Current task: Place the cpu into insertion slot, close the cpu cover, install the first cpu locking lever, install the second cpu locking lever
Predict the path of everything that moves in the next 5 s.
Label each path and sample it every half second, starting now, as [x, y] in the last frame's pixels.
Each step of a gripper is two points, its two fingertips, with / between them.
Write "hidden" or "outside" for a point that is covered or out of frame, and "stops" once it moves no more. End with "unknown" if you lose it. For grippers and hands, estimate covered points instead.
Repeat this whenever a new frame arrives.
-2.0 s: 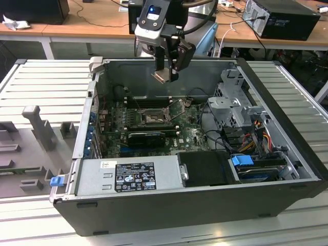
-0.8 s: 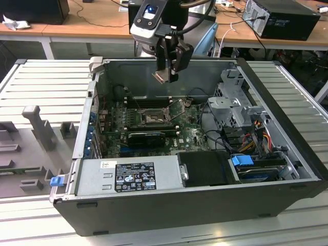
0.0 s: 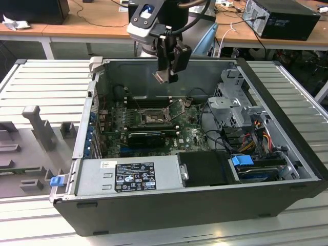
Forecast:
silver square CPU: [165, 76] [165, 76] [165, 76] [165, 78] [165, 80] [165, 82] [164, 84] [164, 85] [163, 87] [162, 91] [161, 94]
gripper: [172, 83]/[163, 73] [171, 84]/[164, 73] [171, 84]/[165, 73] [171, 84]/[165, 73] [170, 88]/[165, 77] [169, 90]/[164, 79] [168, 91]/[164, 80] [168, 92]/[165, 81] [167, 95]/[164, 84] [167, 99]/[164, 87] [166, 102]/[164, 91]

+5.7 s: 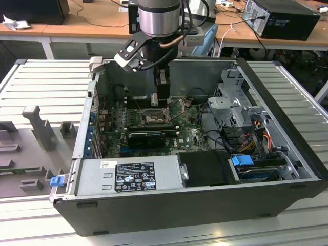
silver square CPU: [160, 99] [159, 101] [159, 102] [159, 103] [159, 104] [158, 104] [158, 106] [158, 108] stops
gripper: [162, 107]/[161, 96] [161, 109]/[160, 98] [161, 110]/[160, 99] [161, 110]/[160, 99] [161, 111]/[160, 100] [161, 112]/[160, 101] [161, 114]/[159, 103] [160, 116]/[158, 105] stops

